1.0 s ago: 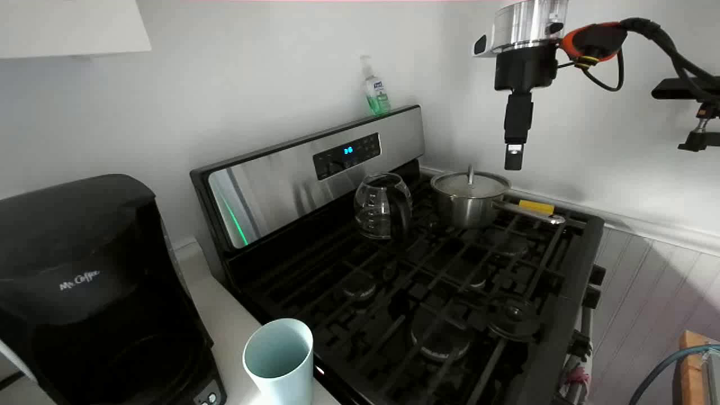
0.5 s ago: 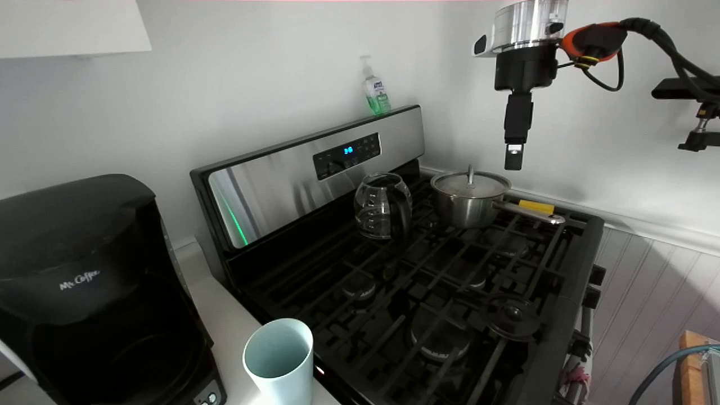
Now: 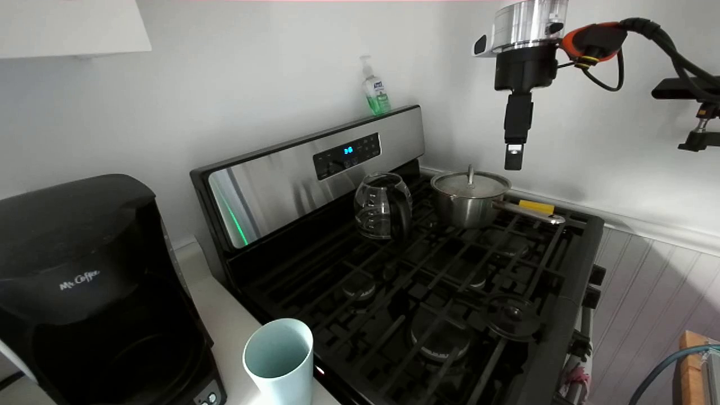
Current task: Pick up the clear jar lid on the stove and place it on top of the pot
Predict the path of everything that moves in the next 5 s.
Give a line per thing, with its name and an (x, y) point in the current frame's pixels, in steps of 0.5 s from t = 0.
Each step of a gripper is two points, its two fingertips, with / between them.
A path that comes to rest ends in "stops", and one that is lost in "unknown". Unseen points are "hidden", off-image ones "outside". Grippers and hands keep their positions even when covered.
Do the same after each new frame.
gripper: (516, 160)/(513, 169) (514, 161)/(512, 170) (464, 188)/(451, 197) (428, 199)/(403, 207) (441, 199)/(413, 208) (495, 232)/(467, 248) (509, 235)/(487, 256) (527, 242)/(522, 273) (510, 274)/(501, 304) (483, 277)/(467, 304) (477, 274)/(462, 301)

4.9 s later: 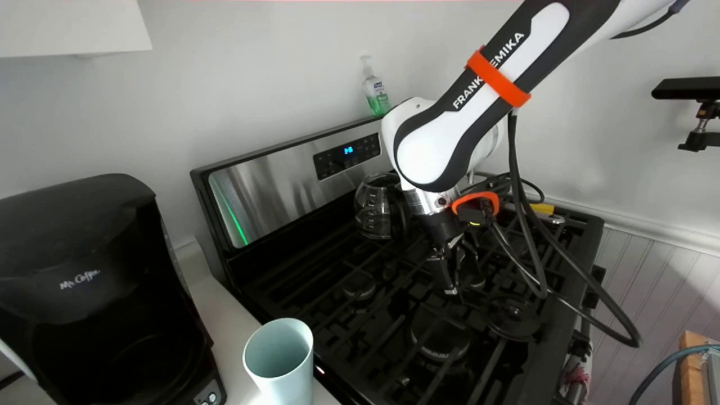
dark round jar lid: (513, 317) (513, 317) (513, 317) (513, 314) (516, 304) (545, 237) (549, 218) (531, 185) (517, 157) (509, 156) (496, 170)
gripper: (476, 274)/(461, 301) (476, 282)/(466, 308) (472, 288)/(465, 315) (474, 299)/(472, 309) (475, 287)/(474, 296) (504, 231)/(507, 239) (506, 216)/(512, 223) (491, 162)/(497, 167) (486, 156)/(493, 160) (486, 161)/(494, 165) (476, 174)/(485, 177)

